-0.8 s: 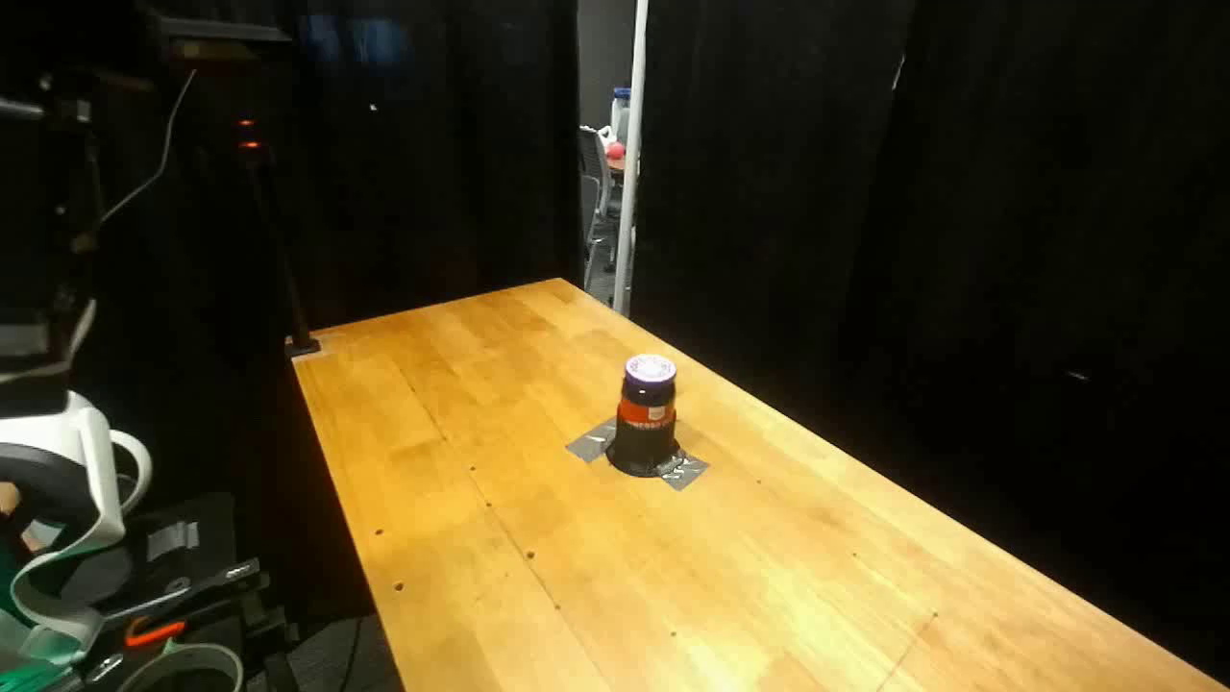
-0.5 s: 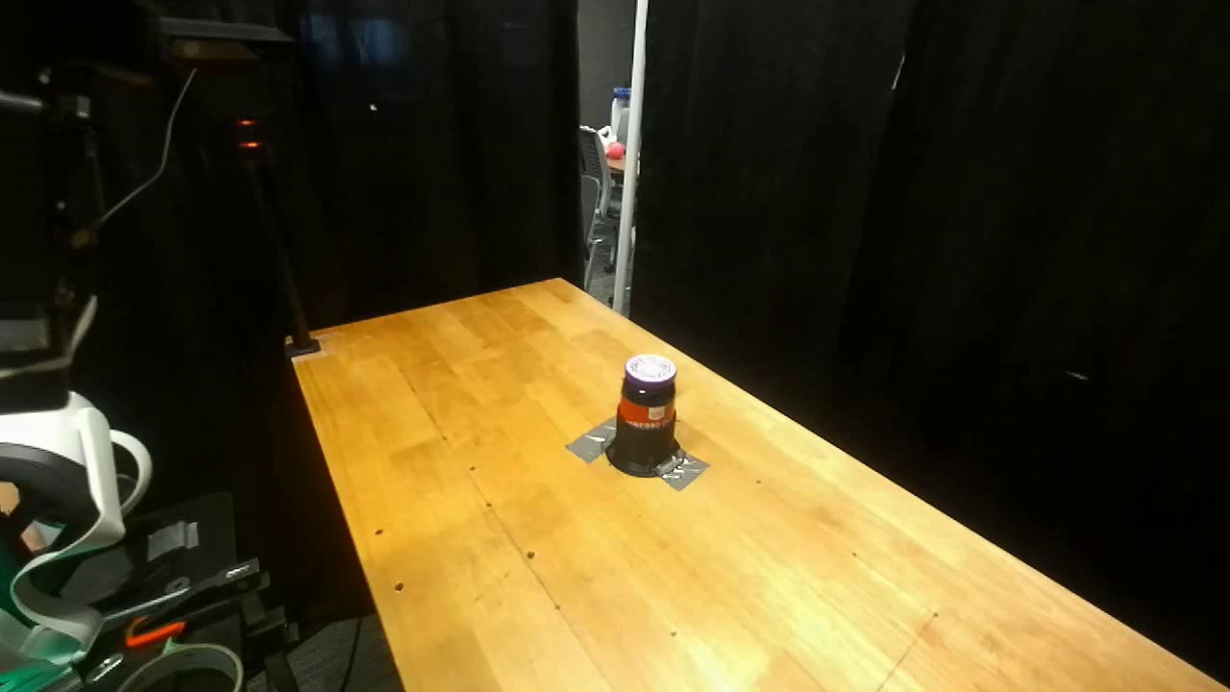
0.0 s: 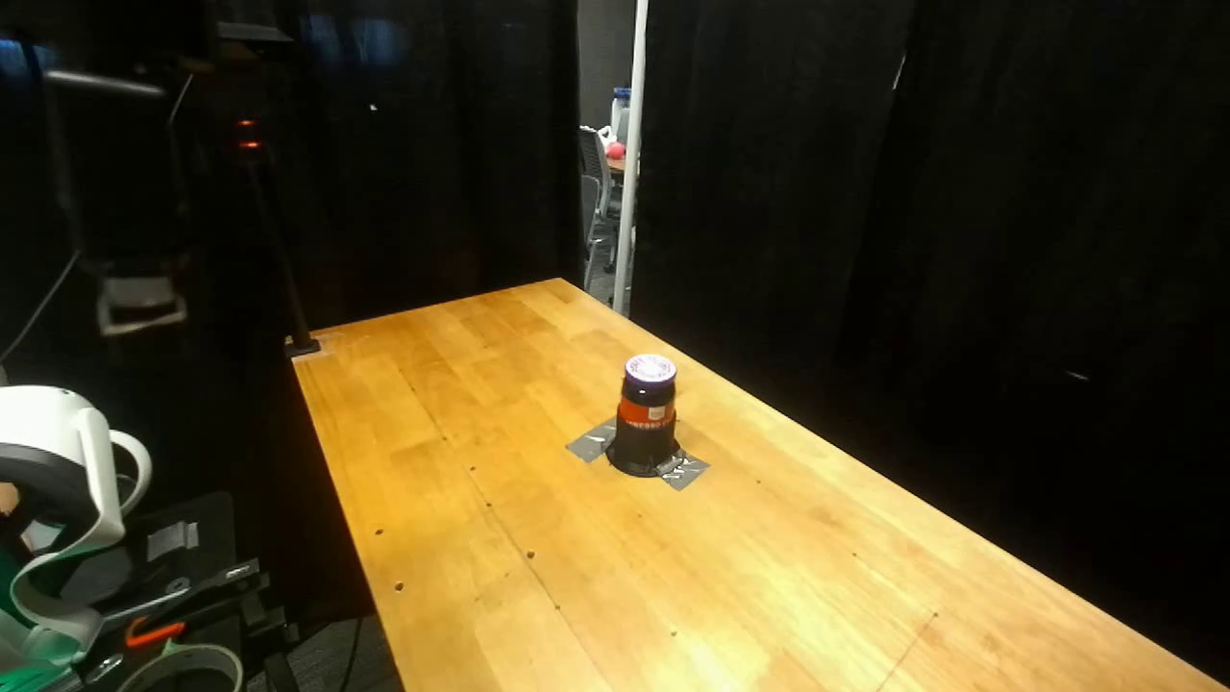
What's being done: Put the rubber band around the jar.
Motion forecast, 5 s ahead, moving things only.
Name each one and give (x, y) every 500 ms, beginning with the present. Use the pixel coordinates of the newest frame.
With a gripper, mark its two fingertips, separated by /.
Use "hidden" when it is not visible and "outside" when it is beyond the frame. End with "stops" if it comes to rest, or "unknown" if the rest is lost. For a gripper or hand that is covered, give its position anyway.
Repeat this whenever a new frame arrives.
thin tan rubber band: (140, 308) (404, 208) (502, 238) (588, 277) (654, 318) (661, 355) (666, 370) (671, 373) (667, 377) (648, 383) (631, 412)
gripper: (153, 359)/(146, 302) (445, 228)/(392, 218) (576, 246)/(524, 231) (648, 292)/(598, 273) (683, 337)/(633, 315) (690, 380)/(640, 355) (690, 394)/(641, 368) (700, 393)/(651, 367) (694, 405)/(646, 377) (673, 409)/(627, 378) (649, 442)/(606, 406)

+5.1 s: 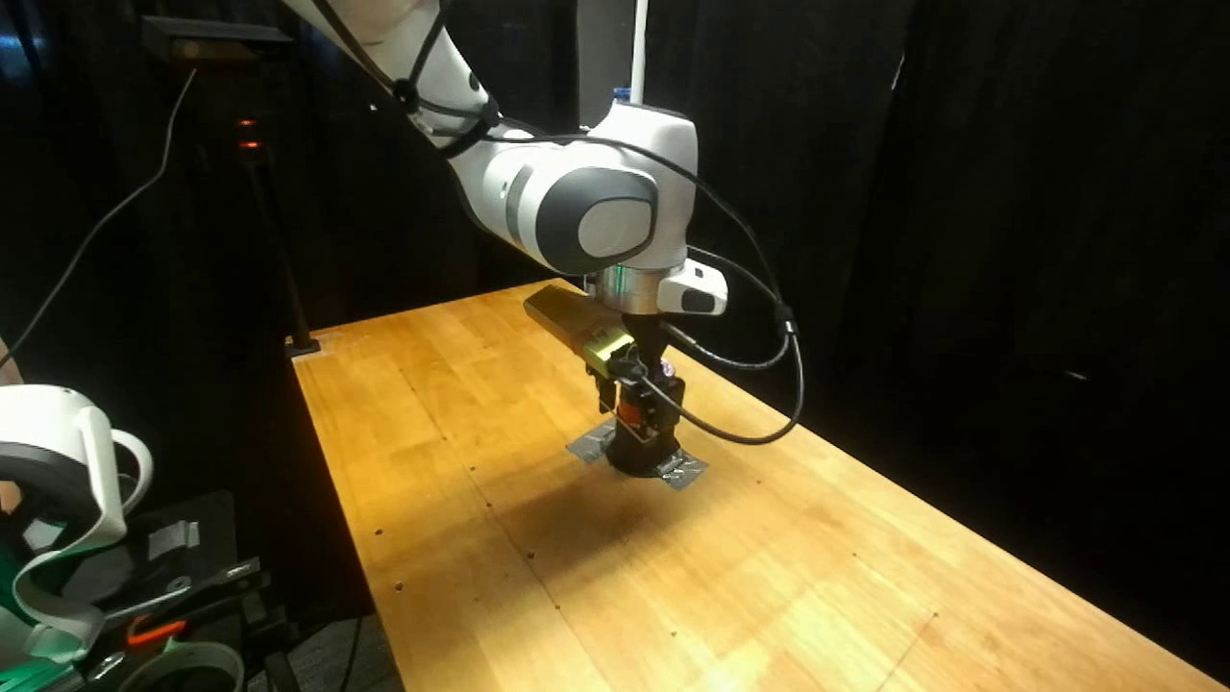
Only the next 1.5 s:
thin tan rubber band: (628, 417) (619, 401) (582, 369) (550, 367)
gripper: (646, 445)/(607, 412) (620, 419)/(606, 408) (601, 374)/(596, 372) (569, 373)/(563, 371)

